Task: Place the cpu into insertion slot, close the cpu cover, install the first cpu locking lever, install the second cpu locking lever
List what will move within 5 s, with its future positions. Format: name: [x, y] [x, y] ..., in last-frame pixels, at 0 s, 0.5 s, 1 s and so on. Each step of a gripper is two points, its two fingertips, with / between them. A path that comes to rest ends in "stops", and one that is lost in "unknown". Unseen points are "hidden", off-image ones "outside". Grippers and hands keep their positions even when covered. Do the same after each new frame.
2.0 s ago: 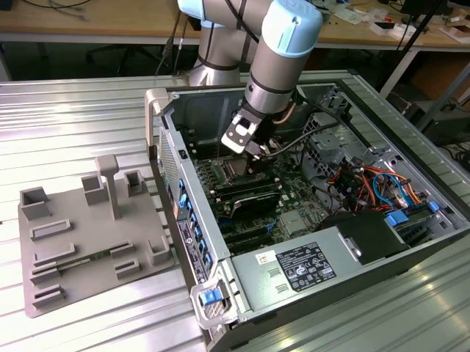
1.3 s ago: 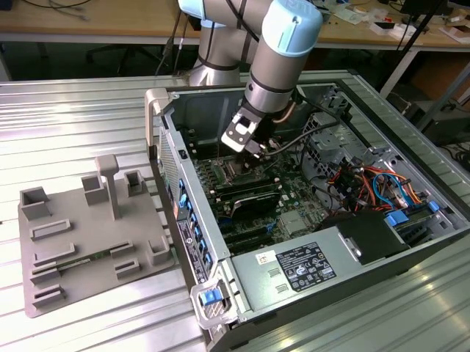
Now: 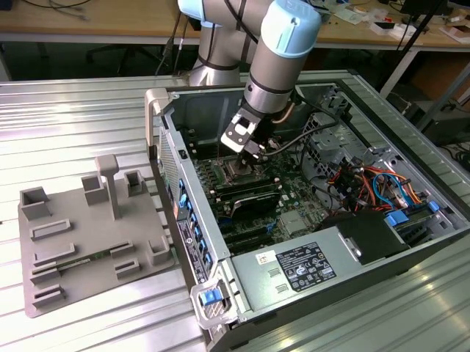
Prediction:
gripper: [241, 166]/[241, 166] [242, 164]/[242, 164] [243, 160]/[243, 160] [245, 156]/[245, 156] [245, 155]/[245, 155] [245, 155]/[245, 155] [245, 155]/[245, 155] [248, 155]/[248, 155] [253, 155]/[253, 155] [258, 154]/[258, 154] [262, 150]/[262, 150]

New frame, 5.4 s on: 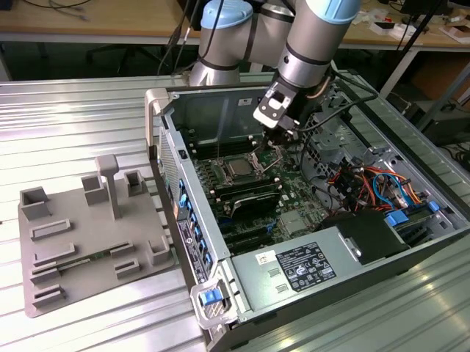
metal CPU socket cover: [266, 155] [266, 155] [266, 155] [266, 155] [266, 155] [265, 155] [262, 156] [253, 160] [244, 165] [240, 167] [240, 168]
gripper: [266, 148]/[266, 148] [273, 146]/[273, 146] [280, 144]/[280, 144] [286, 143]/[286, 143] [287, 144]/[287, 144] [283, 146]/[283, 146] [277, 147]/[276, 147] [269, 148]/[269, 148] [263, 149]/[263, 149] [257, 152]/[257, 151] [251, 155]/[251, 155]

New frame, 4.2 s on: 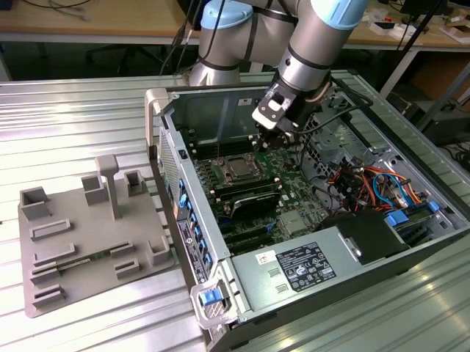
gripper: [261, 150]/[261, 150] [254, 153]/[254, 153] [249, 158]/[249, 157] [240, 163]/[240, 162] [235, 166]/[235, 166] [234, 169]/[234, 169] [233, 169]/[233, 169] [234, 168]/[234, 168] [235, 166]/[235, 166] [239, 165]/[239, 164] [244, 163]/[244, 163]

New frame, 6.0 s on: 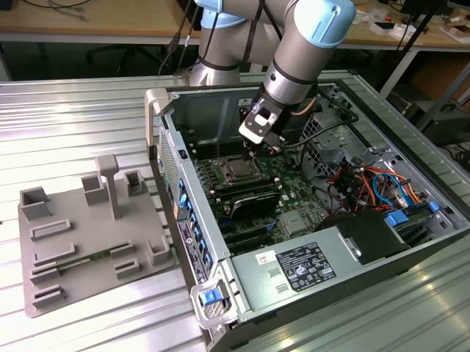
gripper: [247, 158]/[246, 157] [247, 158]/[246, 157] [244, 161]/[244, 160] [240, 162]/[240, 162] stops

